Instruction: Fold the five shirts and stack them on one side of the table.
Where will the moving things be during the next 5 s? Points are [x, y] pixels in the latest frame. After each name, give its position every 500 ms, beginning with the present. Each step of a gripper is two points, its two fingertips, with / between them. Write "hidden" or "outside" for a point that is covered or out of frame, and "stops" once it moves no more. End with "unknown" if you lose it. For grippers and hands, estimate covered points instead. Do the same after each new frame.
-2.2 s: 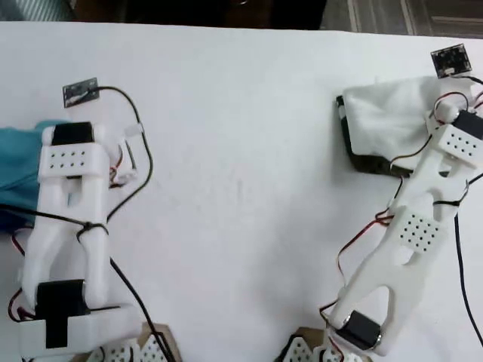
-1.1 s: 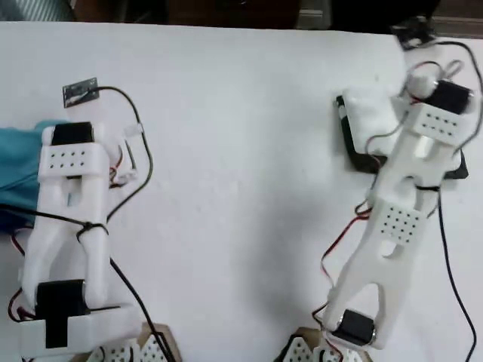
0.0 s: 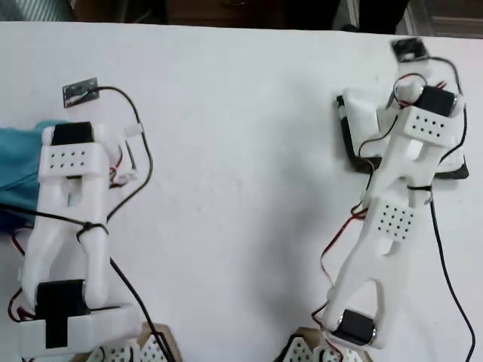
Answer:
teal printed shirt: [41, 167] [41, 167] [41, 167] [41, 167] [41, 167] [41, 167] [41, 167] [41, 167] [46, 165] [61, 158] [92, 144]
left gripper: [118, 183]/[125, 182] [118, 183]/[125, 182] [118, 183]/[125, 182] [118, 183]/[125, 182] [114, 182]/[122, 181] [93, 178]/[101, 176] [58, 177]/[66, 175] [23, 176]/[31, 174] [13, 169]/[20, 166] [49, 152]/[56, 149] [126, 133]/[133, 134]
right gripper: [386, 133]/[394, 134] [377, 144]/[385, 146] [395, 130]/[404, 132] [370, 154]/[379, 156] [364, 159]/[372, 160] [369, 151]/[378, 151] [349, 184]/[357, 182] [329, 218]/[337, 212] [317, 237]/[325, 230] [319, 236]/[326, 230] [327, 238]/[335, 233]

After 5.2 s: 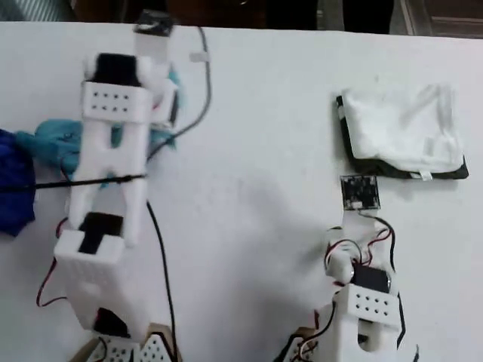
teal printed shirt: [104, 138] [186, 170] [207, 176] [214, 192] stops
left gripper: [157, 126]/[165, 127] [245, 170]/[252, 174] [276, 180]/[283, 185] [273, 186]/[290, 193] [172, 137]/[190, 141] [94, 154]/[114, 159] [76, 183]/[95, 185] [91, 210]/[107, 205] [94, 222]/[109, 214] [93, 218]/[108, 211] [99, 220]/[113, 214]
right gripper: [331, 239]/[339, 234] [330, 237]/[338, 232] [330, 237]/[338, 232] [330, 237]/[338, 232] [332, 232]/[341, 225] [304, 192]/[318, 179] [269, 172]/[282, 160] [246, 173]/[261, 162] stops

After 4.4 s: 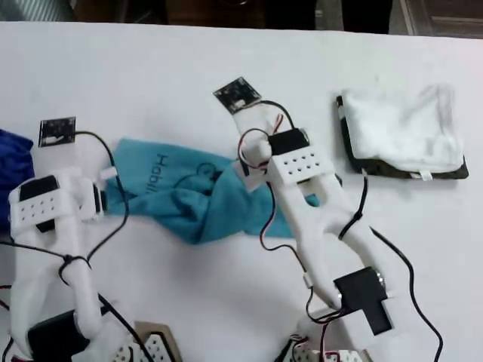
teal printed shirt: [214, 192] [214, 192] [214, 192] [214, 192] [219, 186] [225, 178] [231, 170] [235, 143] [232, 150] [214, 174] [217, 185]
left gripper: [92, 218]/[106, 210] [98, 219]/[112, 213] [103, 219]/[115, 215] [106, 218]/[115, 215] [105, 211]/[113, 209] [103, 203]/[110, 200] [100, 195]/[107, 192] [95, 167]/[103, 165] [91, 173]/[99, 173] [92, 181]/[101, 182] [98, 202]/[106, 203]
right gripper: [244, 173]/[260, 162] [244, 173]/[260, 162] [245, 173]/[259, 163] [248, 171]/[256, 166] [252, 152]/[259, 148] [257, 129]/[264, 125] [262, 106]/[269, 102] [267, 63]/[274, 59] [282, 84]/[290, 79] [289, 152]/[298, 146] [294, 186]/[302, 180]

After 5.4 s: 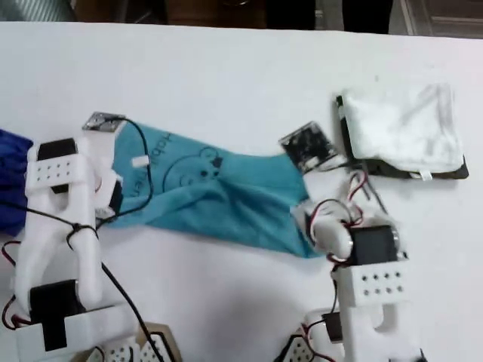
teal printed shirt: [220, 194] [220, 195] [220, 195] [220, 195] [220, 192] [220, 190] [220, 186] [220, 202] [220, 208] stops
left gripper: [103, 219]/[110, 220] [103, 219]/[110, 220] [103, 219]/[110, 220] [103, 219]/[110, 220] [103, 219]/[110, 220] [103, 218]/[110, 219] [94, 203]/[102, 205] [97, 219]/[105, 222] [99, 224]/[106, 227] stops
right gripper: [297, 213]/[306, 207] [299, 157]/[316, 152] [290, 154]/[309, 152] [277, 166]/[292, 163] [278, 155]/[290, 152] [280, 143]/[288, 140] [287, 143]/[295, 140] [288, 224]/[297, 219] [300, 222]/[311, 214] [306, 201]/[321, 192] [303, 197]/[318, 190]

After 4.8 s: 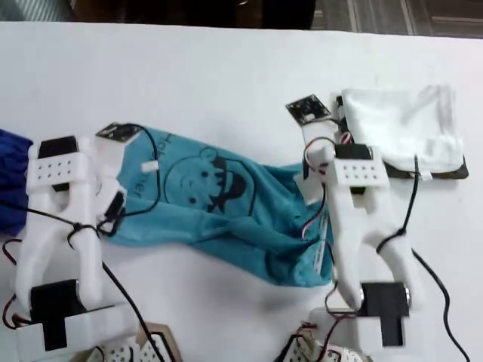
teal printed shirt: [221, 209] [221, 209] [221, 209] [221, 185] [220, 161] [218, 163] [217, 166] [217, 166] [216, 166] [216, 166] [219, 170]
left gripper: [99, 224]/[106, 227] [99, 223]/[106, 226] [99, 222]/[106, 225] [96, 213]/[104, 216] [94, 204]/[101, 206] [98, 212]/[105, 215] [103, 223]/[111, 225] stops
right gripper: [303, 195]/[319, 188] [303, 199]/[315, 194] [303, 204]/[311, 201] [301, 152]/[309, 149] [299, 100]/[307, 97] [298, 105]/[307, 102] [299, 112]/[308, 109] [299, 121]/[316, 116] [296, 141]/[312, 137] [290, 183]/[302, 179] [295, 215]/[308, 210]

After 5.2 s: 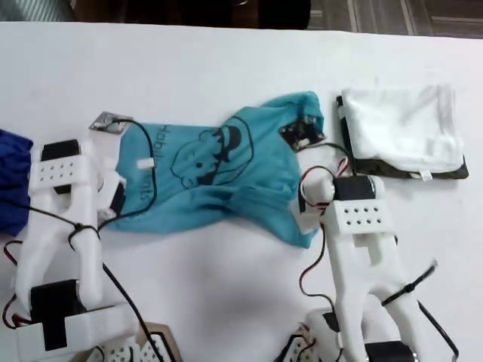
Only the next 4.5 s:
teal printed shirt: [220, 171] [220, 171] [220, 171] [220, 171] [220, 171] [220, 171] [221, 170] [224, 162] [236, 141] [247, 129]
left gripper: [103, 222]/[111, 224] [103, 222]/[111, 224] [103, 221]/[111, 223] [103, 221]/[111, 223] [103, 220]/[111, 222] [103, 217]/[111, 219] [102, 215]/[110, 217] [96, 201]/[104, 203] [92, 176]/[101, 178] [115, 177]/[125, 179]
right gripper: [297, 225]/[312, 219] [294, 225]/[312, 218] [294, 226]/[312, 219] [295, 226]/[310, 220] [295, 226]/[307, 221] [297, 226]/[304, 223] [297, 218]/[305, 215] [307, 175]/[315, 171] [334, 110]/[344, 104] [344, 89]/[355, 83]

